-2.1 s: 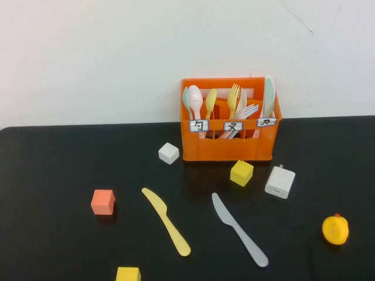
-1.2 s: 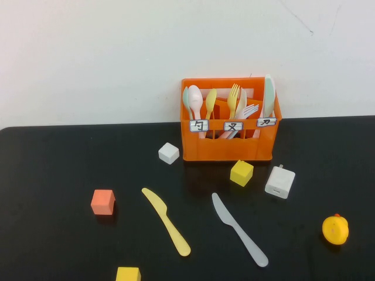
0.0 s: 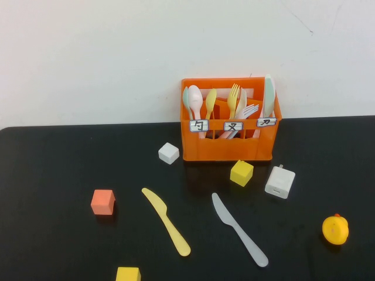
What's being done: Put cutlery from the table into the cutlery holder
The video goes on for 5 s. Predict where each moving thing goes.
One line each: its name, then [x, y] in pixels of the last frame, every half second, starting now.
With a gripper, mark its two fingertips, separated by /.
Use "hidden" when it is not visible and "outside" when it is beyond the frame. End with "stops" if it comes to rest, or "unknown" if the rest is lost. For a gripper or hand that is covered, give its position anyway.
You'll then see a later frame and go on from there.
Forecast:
robot's left gripper: outside outside outside outside outside outside [27, 229]/[27, 229] [97, 209]/[97, 209] [166, 219]/[176, 216] [167, 234]/[191, 227] [159, 234]/[183, 230]

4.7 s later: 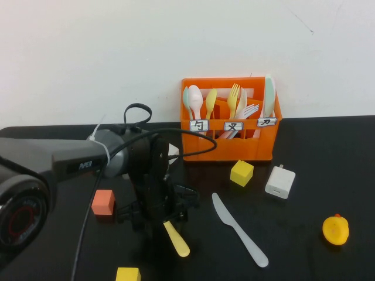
yellow plastic knife: [166, 222] [163, 223] [160, 225] [152, 200] [160, 135] [203, 49] [241, 40] [261, 55] [269, 68] [275, 80] [273, 85]
robot's left gripper: [163, 236]/[187, 230] [160, 233]/[184, 231] [172, 237]/[177, 236] [169, 222]/[175, 221] [158, 151]/[164, 150] [219, 47]/[225, 47] [258, 42]/[264, 42] [270, 64]/[275, 65] [289, 79]/[294, 81] [289, 89]/[294, 91] [287, 87]/[292, 89]

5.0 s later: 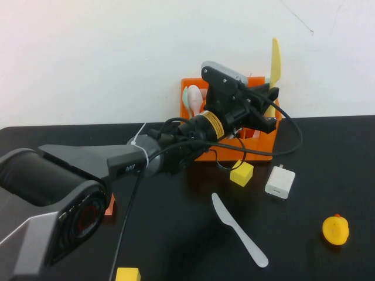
yellow plastic knife: [273, 85] [265, 114] stops
robot's left gripper: [287, 87]/[292, 89] [272, 86]/[290, 91] [264, 61]/[266, 62] [172, 48]/[172, 48] [178, 140]/[178, 140] [111, 198]/[111, 198] [64, 260]/[64, 260] [66, 261]/[66, 262] stops
robot's right gripper: outside outside outside outside [299, 240]/[299, 240] [267, 254]/[267, 254] [242, 241]/[244, 237] [237, 257]/[248, 240] [237, 251]/[251, 234] [238, 253]/[253, 237] [245, 249]/[250, 242]

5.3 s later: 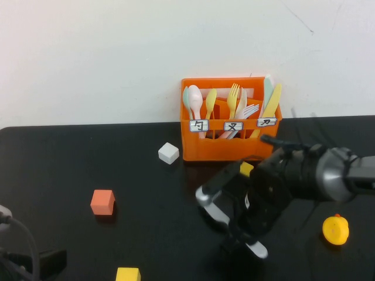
grey plastic knife: [231, 225] [217, 188] [190, 90] [237, 43] [254, 56] [255, 73] [254, 91] [252, 107] stops
robot's left gripper: [68, 260]/[68, 260] [69, 259]/[69, 259] [71, 255]/[71, 255] [73, 257]/[73, 257] [73, 256]/[73, 256] [72, 255]/[72, 255] [71, 254]/[71, 254] [69, 253]/[69, 253] [16, 244]/[16, 244] outside [4, 255]/[4, 255]
robot's right gripper: [238, 240]/[244, 233] [222, 203]/[229, 197] [197, 108]/[205, 103] [242, 60]/[251, 58] [257, 76]/[266, 74] [255, 92]/[263, 90] [252, 81]/[270, 77] [242, 18]/[243, 18] [253, 81]/[253, 81] [329, 226]/[329, 226] outside

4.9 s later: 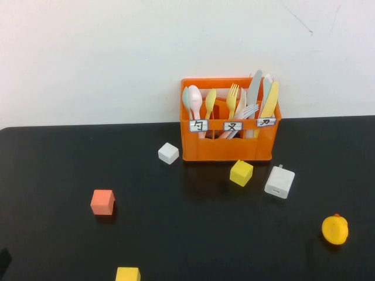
robot's left gripper: [2, 254]/[2, 254] [17, 266]/[17, 266] [18, 274]/[18, 274] outside outside outside stops

